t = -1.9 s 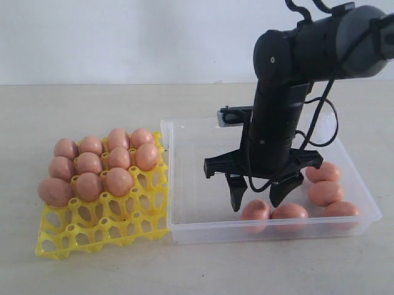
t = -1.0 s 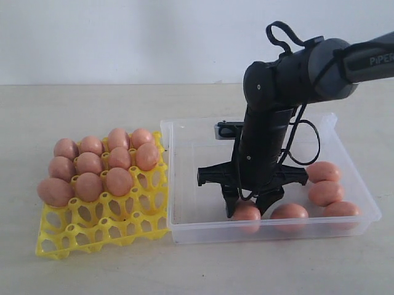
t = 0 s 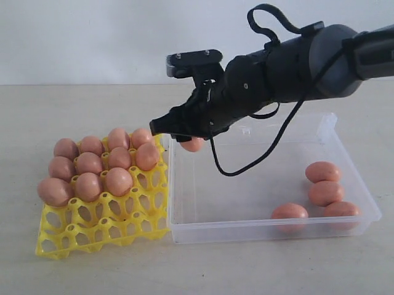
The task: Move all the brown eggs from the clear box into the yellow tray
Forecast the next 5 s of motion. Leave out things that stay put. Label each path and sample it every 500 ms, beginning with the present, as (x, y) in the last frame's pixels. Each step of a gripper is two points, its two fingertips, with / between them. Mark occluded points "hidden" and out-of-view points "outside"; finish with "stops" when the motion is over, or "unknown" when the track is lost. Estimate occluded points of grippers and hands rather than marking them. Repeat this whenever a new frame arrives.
brown egg: (191, 140) (117, 68) (127, 130) (135, 168) (142, 170) (141, 168) (140, 167) (145, 173) (149, 177) stops
robot's right gripper: (169, 132)/(194, 126) (95, 66)/(126, 64) (97, 80)/(113, 82) (122, 159)/(137, 143) (124, 175)/(139, 160) (121, 172)/(136, 156) (121, 171)/(135, 155) (118, 175)/(138, 153) (111, 132)/(130, 120) (189, 24)/(189, 24) (293, 129)/(293, 129)

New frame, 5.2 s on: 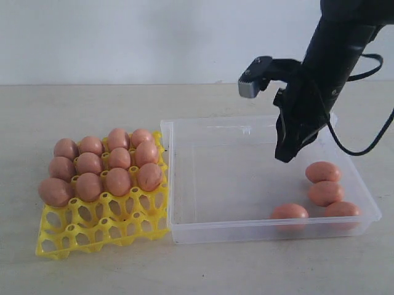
brown egg: (289, 217) (289, 217) (289, 217) (288, 213) (284, 206) (276, 192) (257, 141) (189, 88) (127, 113) (82, 161) (37, 209)
robot's right gripper: (279, 157)/(280, 156) (278, 189)/(277, 165) (289, 191)/(282, 166) (300, 218)/(292, 192) (296, 229)/(288, 204) (278, 211)/(280, 192) (240, 152)/(258, 141) (183, 102)/(210, 97) (35, 157)/(54, 143) (22, 202)/(44, 188) (20, 233)/(41, 214)

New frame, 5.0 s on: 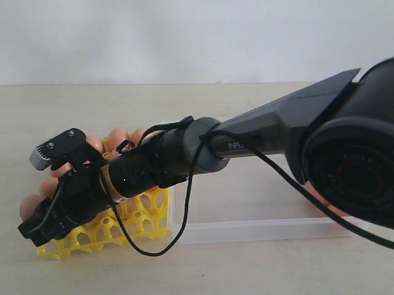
brown egg: (37, 209) (40, 197) (43, 206) (49, 211) (48, 208) (58, 215) stops
robot's right gripper: (20, 233)/(41, 214) (24, 226)/(42, 202) (30, 238)/(45, 210) (31, 236)/(47, 207) (28, 230)/(47, 203) (25, 221)/(45, 193) (21, 146)/(22, 145) (204, 91)/(204, 91) (275, 147)/(280, 137) (277, 153)/(280, 124) (304, 161)/(312, 135)

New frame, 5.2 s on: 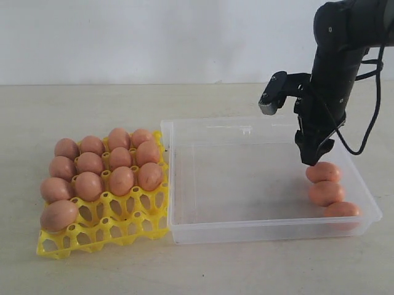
brown egg: (323, 173) (324, 173) (324, 173) (298, 161) (176, 113) (105, 96) (69, 100) (37, 107) (26, 126) (77, 167) (79, 178)
robot's right gripper: (307, 162)/(314, 138) (307, 177)/(313, 154) (314, 185)/(321, 163) (299, 178)/(314, 162) (182, 98)/(206, 96) (23, 82)/(61, 71) (67, 89)/(94, 71) (20, 130)/(47, 108) outside/(21, 118) (52, 175)/(78, 162) (55, 208)/(81, 193)

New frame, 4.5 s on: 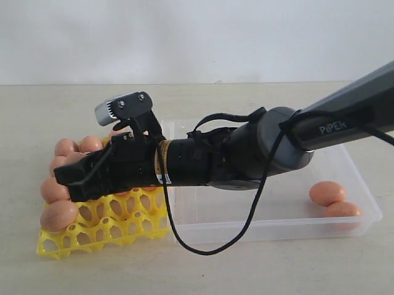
brown egg: (77, 167) (79, 178) (82, 188) (84, 198) (87, 202) (89, 206) stops
robot's right gripper: (52, 175)/(78, 162) (55, 208)/(81, 193) (59, 196)/(84, 181) (60, 204)/(86, 190) (56, 201)/(82, 186) (37, 177)/(75, 158) (57, 167)/(58, 167) (94, 147)/(94, 147) (14, 196)/(14, 196) (17, 210)/(17, 210) (28, 215)/(28, 215)

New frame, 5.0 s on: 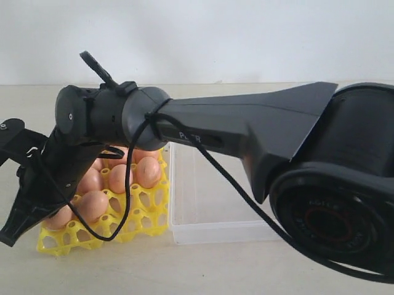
brown egg: hidden hidden (328, 194) (328, 194) (328, 194) (328, 194) (317, 184) (304, 172) (291, 160) (229, 142) hidden
robot's right gripper: (28, 215)/(28, 215) (26, 196)/(26, 196) (166, 130)/(166, 130) (257, 145)/(257, 145) (313, 187)/(320, 163) (320, 188)/(320, 157) (318, 208)/(315, 179) (318, 205)/(320, 183) (280, 176)/(289, 156) (211, 137)/(230, 131) (106, 177)/(127, 157)

